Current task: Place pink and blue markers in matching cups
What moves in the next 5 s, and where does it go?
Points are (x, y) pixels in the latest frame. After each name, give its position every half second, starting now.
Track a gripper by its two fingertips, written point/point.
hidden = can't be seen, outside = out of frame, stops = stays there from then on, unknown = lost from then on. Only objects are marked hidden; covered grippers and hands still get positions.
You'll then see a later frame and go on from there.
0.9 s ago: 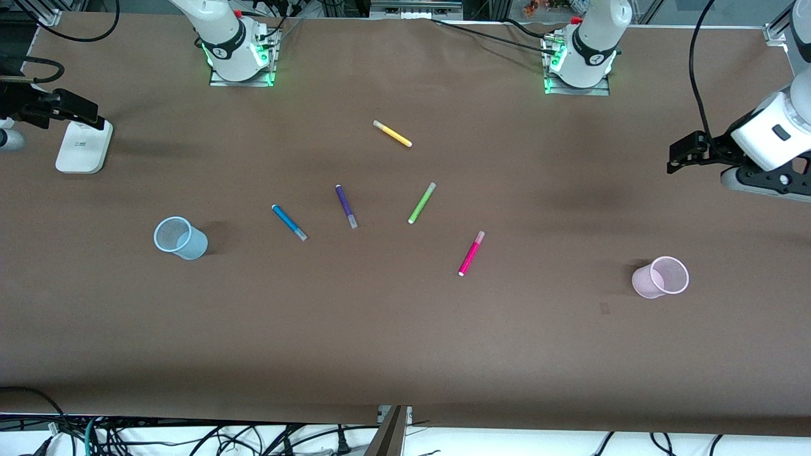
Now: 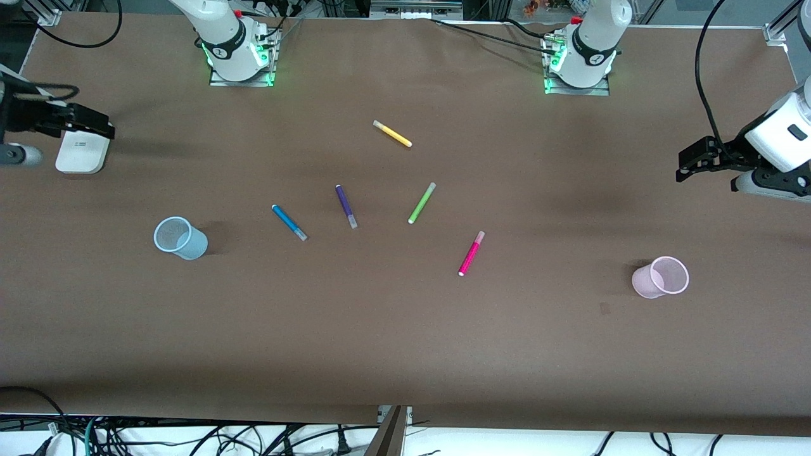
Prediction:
blue marker: (289, 223) (289, 223) (289, 223) (289, 223) hidden hidden hidden hidden hidden hidden (203, 228)
pink marker: (471, 253) (471, 253) (471, 253) (471, 253) (471, 253) (471, 253) (505, 250) (563, 244) (621, 237) hidden hidden
robot's left gripper: (679, 177)/(729, 185) (633, 214)/(679, 225) (541, 247)/(578, 260) (485, 252)/(517, 265) (474, 241)/(505, 254) (469, 236)/(490, 244) (476, 239)/(481, 241) (506, 226)/(513, 228) (611, 202)/(618, 206) (730, 210)/(737, 215) (728, 232)/(734, 237)
robot's right gripper: (62, 133)/(111, 134) (111, 166)/(156, 164) (197, 218)/(237, 209) (241, 239)/(274, 222) (268, 247)/(298, 229) (276, 248)/(304, 230) (283, 242)/(310, 224) (293, 237)/(302, 230) (293, 239)/(298, 235) (239, 238)/(244, 233) (198, 228)/(200, 221)

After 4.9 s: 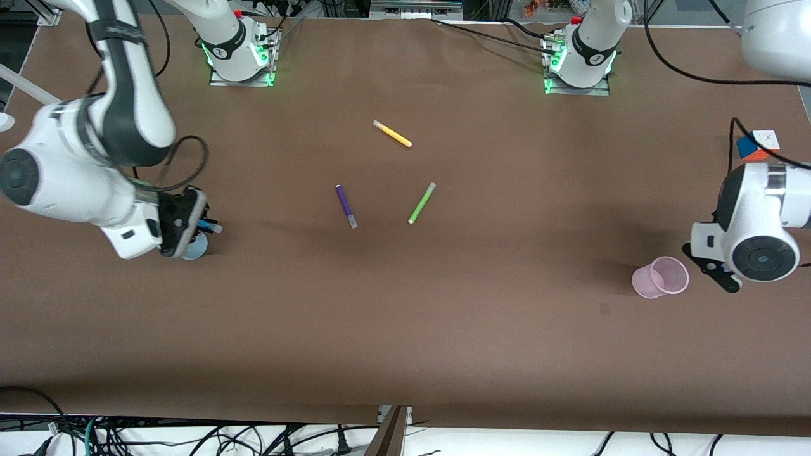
blue marker: (207, 227) (194, 231) (181, 236) stops
robot's left gripper: (738, 224)/(744, 230) (717, 245)/(723, 251) (706, 251)/(712, 257) (694, 242)/(720, 271) (658, 221)/(705, 240) (644, 193)/(695, 200) (660, 179)/(709, 184) (677, 176)/(726, 183) (674, 172)/(724, 180) (673, 171)/(723, 179) (671, 163)/(722, 172)
robot's right gripper: (210, 230)/(213, 224) (182, 229)/(184, 222) (182, 228)/(182, 221) (181, 229)/(181, 217) (155, 246)/(161, 208) (118, 240)/(137, 210) (119, 229)/(155, 211) (128, 188)/(171, 184) (69, 136)/(118, 135) (65, 120)/(115, 120) (61, 123)/(111, 124)

